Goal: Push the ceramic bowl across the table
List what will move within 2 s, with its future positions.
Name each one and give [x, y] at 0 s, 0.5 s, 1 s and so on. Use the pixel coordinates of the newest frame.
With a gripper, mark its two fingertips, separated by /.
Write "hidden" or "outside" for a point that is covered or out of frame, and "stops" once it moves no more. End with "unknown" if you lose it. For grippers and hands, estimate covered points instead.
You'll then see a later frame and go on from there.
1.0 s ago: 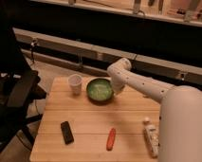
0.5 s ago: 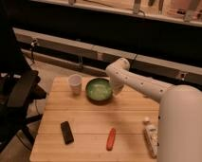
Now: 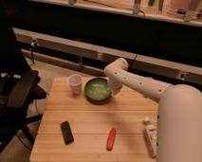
robot's right gripper: [114, 94]/[114, 93] [113, 94]/[112, 94] [112, 95]/[111, 94] [111, 95]/[110, 94] [110, 95]/[109, 95]

